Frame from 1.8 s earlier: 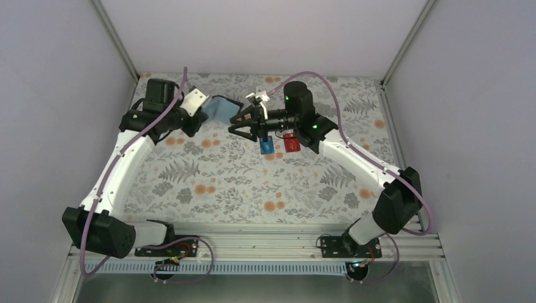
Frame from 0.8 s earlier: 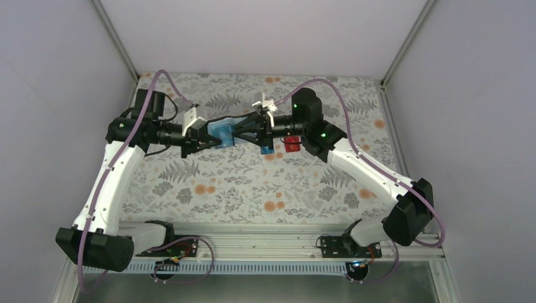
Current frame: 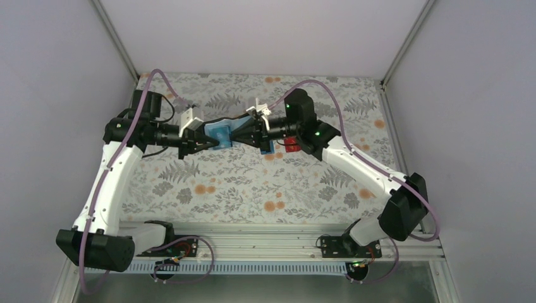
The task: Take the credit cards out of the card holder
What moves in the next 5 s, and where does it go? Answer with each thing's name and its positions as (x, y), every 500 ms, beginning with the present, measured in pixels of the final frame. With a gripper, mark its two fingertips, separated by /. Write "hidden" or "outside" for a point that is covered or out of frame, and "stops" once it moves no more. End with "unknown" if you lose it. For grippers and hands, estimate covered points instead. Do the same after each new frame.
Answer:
light blue card holder: (227, 132) (227, 132) (229, 134) (229, 135) (230, 134) (221, 121) (206, 109) (199, 106) (199, 106) (205, 112) (216, 123)
blue credit card: (220, 137) (221, 137) (223, 138) (224, 138) (228, 137) (252, 123) (266, 128) (263, 142) stops
robot's left gripper: (218, 140)/(219, 142) (219, 139)/(219, 144) (219, 140)/(220, 144) (219, 141)/(219, 143) (219, 139)/(219, 143) (213, 130)/(214, 133) (187, 113)/(189, 114) (187, 113)/(189, 114) (187, 113)/(189, 115) (188, 114)/(190, 115) (204, 124)/(206, 126)
robot's right gripper: (230, 138)/(230, 136) (231, 136)/(231, 134) (236, 136)/(236, 135) (234, 141)/(234, 138) (237, 137)/(237, 136) (253, 125)/(253, 124) (270, 140)/(270, 140) (266, 142)/(267, 142) (269, 144)/(269, 144) (267, 142)/(272, 142) (247, 125)/(258, 103)

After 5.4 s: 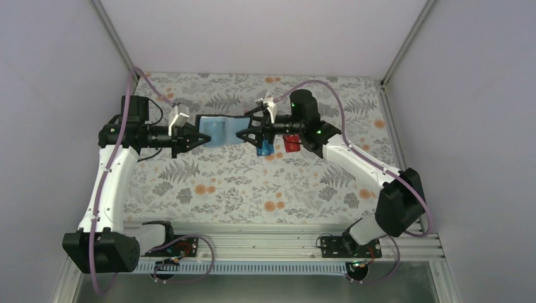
light blue card holder: (224, 131) (225, 131) (227, 132) (226, 132) (225, 132) (221, 128) (218, 130) (216, 127) (214, 124) (213, 121) (218, 123)
robot's right gripper: (237, 135)/(244, 116) (236, 134)/(236, 132) (238, 134)/(238, 133) (239, 138)/(239, 136) (239, 137)/(238, 136) (235, 138)/(235, 136) (230, 136)/(230, 134) (242, 115)/(252, 105) (217, 130)/(227, 117) (220, 132)/(221, 131) (226, 138)/(226, 135)

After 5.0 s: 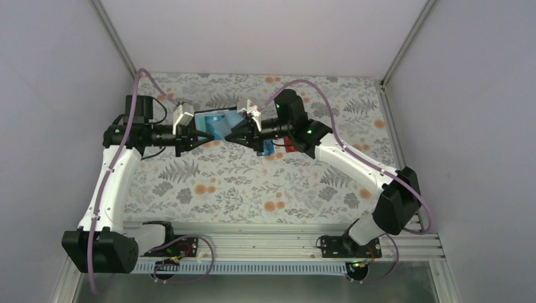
light blue card holder: (219, 123) (196, 108) (216, 118) (218, 124) (218, 129) (220, 133) (219, 130) (217, 124) (214, 119) (198, 110) (196, 109)
blue credit card: (214, 126) (191, 110) (212, 122) (215, 131) (216, 134) (220, 137) (228, 133) (242, 121) (257, 110) (264, 129) (260, 143)
robot's left gripper: (212, 134)/(213, 136) (185, 121)/(187, 122) (208, 130)/(209, 132) (212, 138)/(212, 140) (212, 138)/(213, 144) (212, 141)/(212, 143) (212, 141)/(212, 143) (212, 140)/(212, 143) (209, 133)/(209, 135) (185, 117)/(187, 118) (186, 117)/(188, 118)
robot's right gripper: (226, 138)/(226, 135) (247, 111)/(255, 106) (222, 134)/(223, 129) (225, 133)/(225, 129) (223, 135)/(223, 134) (228, 139)/(228, 138) (230, 142)/(230, 137) (230, 137)/(230, 136) (247, 127)/(247, 126) (268, 133)/(269, 133) (264, 143)/(265, 143)

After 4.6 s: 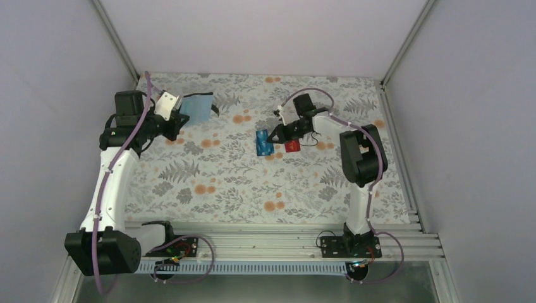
light blue card holder: (196, 109) (196, 109) (205, 115) (213, 121) (218, 127) (221, 131) (225, 131) (222, 130) (217, 128) (209, 123) (200, 118)
green credit card: hidden hidden hidden (208, 123) (209, 128) (211, 132) (215, 132) (214, 131) (209, 131) (207, 128) hidden
robot's left gripper: (185, 116)/(187, 117) (186, 117)/(188, 118) (186, 118)/(188, 119) (200, 125)/(201, 126) (207, 136)/(208, 138) (207, 134)/(208, 141) (207, 136)/(208, 142) (206, 132)/(207, 133) (206, 130)/(208, 138) (195, 125)/(196, 126) (199, 122)/(200, 124)
robot's right gripper: (267, 141)/(268, 141) (264, 143)/(264, 143) (264, 143)/(266, 143) (253, 129)/(263, 122) (235, 132)/(243, 112) (234, 135)/(234, 134) (240, 134)/(240, 132) (240, 138)/(240, 137) (233, 135)/(233, 133) (237, 123)/(241, 116) (230, 130)/(232, 123)

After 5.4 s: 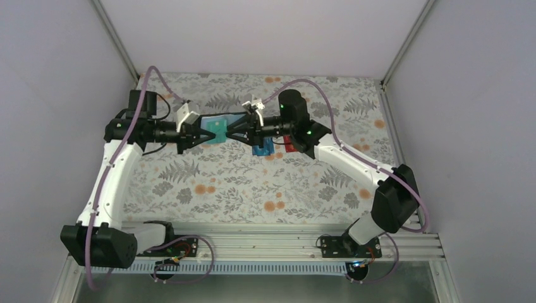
light blue card holder: (222, 126) (221, 131) (220, 131) (220, 132) (221, 132) (222, 134) (222, 134) (221, 134) (221, 135) (215, 127) (206, 118)
green credit card: (216, 131) (215, 138) (215, 139) (218, 141) (221, 141) (222, 140) (226, 141) (231, 162) (235, 182) (239, 189) (240, 187)
robot's left gripper: (214, 133)/(215, 135) (214, 139)/(214, 141) (214, 139)/(214, 142) (214, 138)/(214, 145) (213, 141)/(213, 143) (213, 141)/(213, 144) (213, 141)/(213, 144) (211, 141)/(211, 143) (211, 140)/(211, 142) (209, 134)/(209, 136) (192, 119)/(194, 120)
robot's right gripper: (227, 134)/(228, 129) (226, 143)/(226, 139) (223, 142)/(223, 141) (226, 143)/(226, 142) (230, 145)/(230, 140) (232, 141)/(232, 140) (235, 136)/(235, 135) (239, 137)/(239, 136) (231, 143)/(231, 140) (238, 131)/(238, 131) (245, 159)/(253, 152)

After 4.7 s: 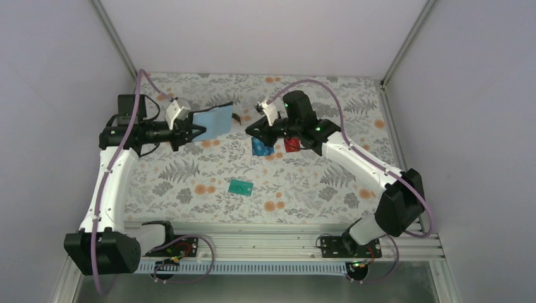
light blue card holder: (212, 121) (202, 115) (199, 114) (199, 114) (192, 113) (183, 111) stops
green credit card: (240, 187) (240, 187) (241, 187) (243, 187) (245, 187) (246, 187) (247, 188) (248, 190) (250, 193) (253, 193) (257, 192)
robot's left gripper: (204, 127)/(205, 129) (191, 119)/(192, 120) (192, 119)/(193, 120) (193, 121)/(194, 122) (191, 121)/(193, 122) (176, 116)/(178, 117) stops
robot's right gripper: (246, 131)/(247, 130) (241, 188)/(256, 172) (234, 192)/(245, 177) (252, 187)/(264, 180) (254, 189)/(264, 184) (225, 195)/(226, 194) (238, 181)/(239, 180) (259, 178)/(260, 178) (256, 182)/(257, 181) (238, 195)/(239, 195) (247, 193)/(247, 193)

